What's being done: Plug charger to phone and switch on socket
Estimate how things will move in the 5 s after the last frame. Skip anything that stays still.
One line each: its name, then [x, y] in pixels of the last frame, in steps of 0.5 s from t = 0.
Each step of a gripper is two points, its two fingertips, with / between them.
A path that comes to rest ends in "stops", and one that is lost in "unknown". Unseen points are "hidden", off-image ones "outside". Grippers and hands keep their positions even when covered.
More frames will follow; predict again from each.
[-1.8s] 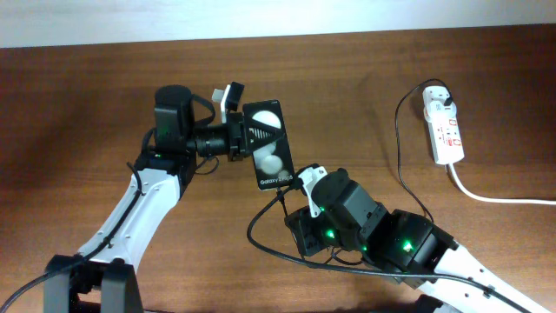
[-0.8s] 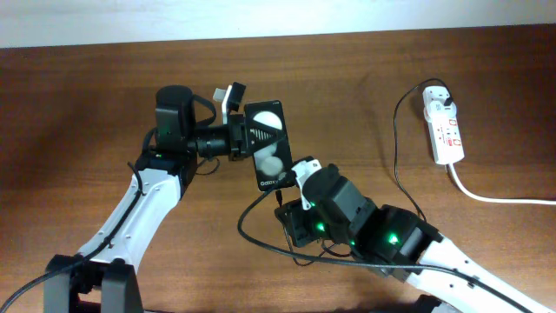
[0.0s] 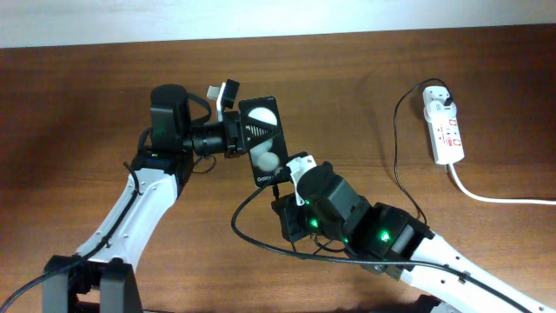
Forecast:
black Galaxy phone: [264, 141] [264, 140] [265, 140] [279, 146] [290, 157] [289, 166] [281, 164] stops
black charger cable plug: [275, 191] [274, 191] [271, 192] [283, 196] [291, 201] [288, 203] [282, 200] stops
robot's left gripper: [278, 131]/[278, 130] [279, 131]/[279, 131] [279, 130]/[280, 130] [286, 137]/[286, 137] [303, 148]/[303, 148] [300, 161]/[301, 161] [285, 159]/[313, 151] [269, 160]/[301, 155] [212, 169]/[250, 163] [137, 197]/[191, 191] [115, 222]/[173, 214]
robot's right gripper: [275, 203]/[275, 203] [272, 203]/[273, 203] [268, 202]/[268, 202] [291, 214]/[314, 204] [358, 258]/[393, 235] [358, 260]/[397, 236] [360, 263]/[399, 239] [360, 263]/[399, 239] [363, 237]/[400, 225] [388, 202]/[388, 202] [386, 213]/[386, 213]

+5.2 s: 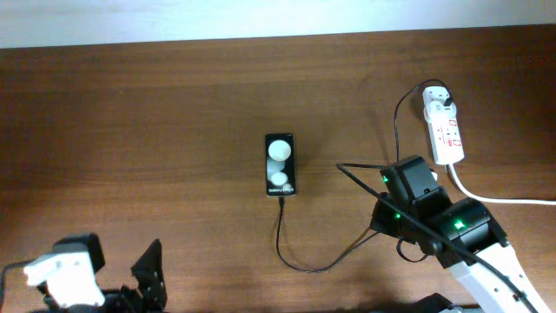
robot's left gripper: [99, 244]/[159, 238] [80, 305]/[140, 286] outside outside [98, 266]/[150, 251] [137, 204]/[179, 195] stops
robot's right gripper: [387, 215]/[387, 215] [389, 220]/[389, 220] [391, 225]/[391, 225] [392, 226]/[392, 226] [392, 226]/[392, 226] [393, 228]/[393, 228] [393, 228]/[393, 228] [399, 209]/[399, 209] [466, 150]/[466, 150] [456, 119]/[456, 119] [455, 119]/[455, 119]

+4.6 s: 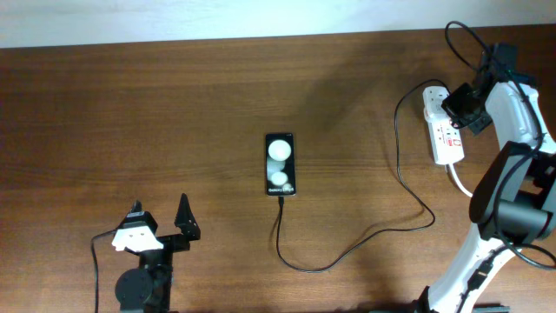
robot's right gripper: [456, 117]/[456, 117] [455, 119]/[455, 119] [454, 119]/[454, 119] [450, 122]/[450, 122] [460, 142]/[460, 142] [462, 125]/[462, 125] [439, 139]/[488, 167] [457, 147]/[508, 180] [472, 185]/[526, 214] [490, 235]/[540, 257] [451, 207]/[491, 211]

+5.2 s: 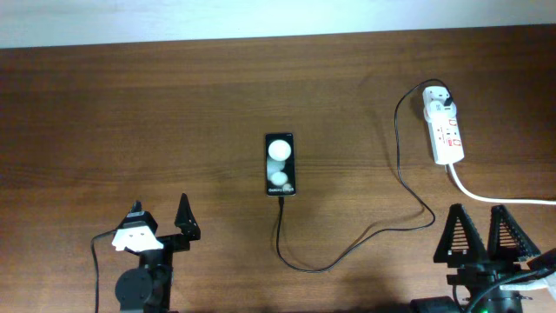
robot's right gripper: [457, 204]/[497, 205] [464, 189]/[503, 180] [434, 175]/[470, 171] [418, 175]/[453, 172] [396, 181]/[439, 180] [386, 190]/[432, 184] stops

